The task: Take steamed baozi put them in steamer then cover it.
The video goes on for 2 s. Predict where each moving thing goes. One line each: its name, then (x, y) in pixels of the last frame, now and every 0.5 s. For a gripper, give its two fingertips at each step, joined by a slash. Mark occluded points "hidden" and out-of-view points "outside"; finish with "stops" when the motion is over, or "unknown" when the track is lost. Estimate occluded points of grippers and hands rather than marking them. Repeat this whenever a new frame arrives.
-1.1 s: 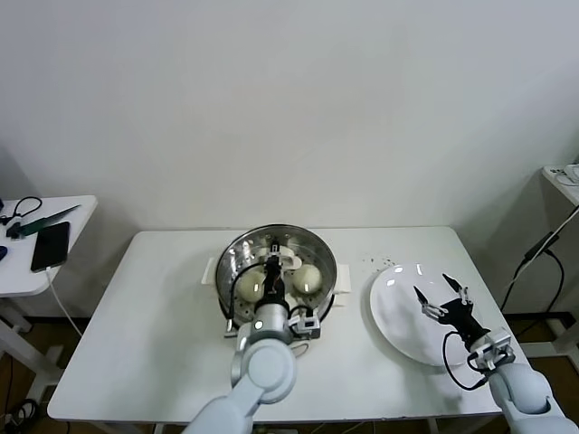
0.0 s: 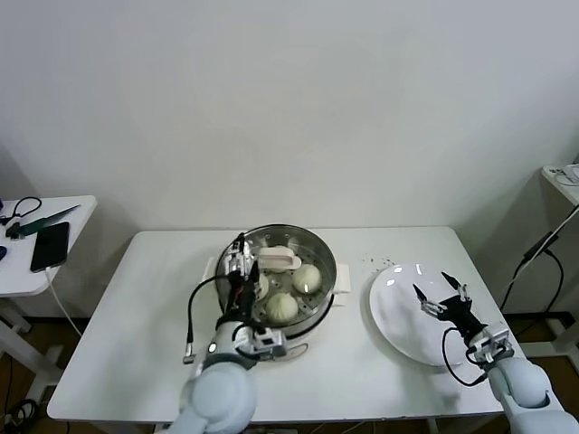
robot's left gripper: (244, 233)/(257, 260) (222, 237)/(250, 263) (167, 249)/(208, 265) (121, 292)/(165, 295) unknown

